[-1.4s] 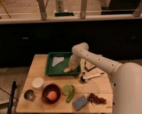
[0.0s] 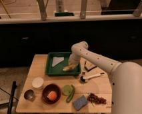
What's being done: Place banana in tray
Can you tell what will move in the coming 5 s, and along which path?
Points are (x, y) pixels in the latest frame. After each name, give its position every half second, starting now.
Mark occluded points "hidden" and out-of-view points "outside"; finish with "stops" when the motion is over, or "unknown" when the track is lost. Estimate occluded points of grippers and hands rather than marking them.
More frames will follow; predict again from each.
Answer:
thin pale yellow-green strip: (69, 69) (69, 70) (70, 71) stops

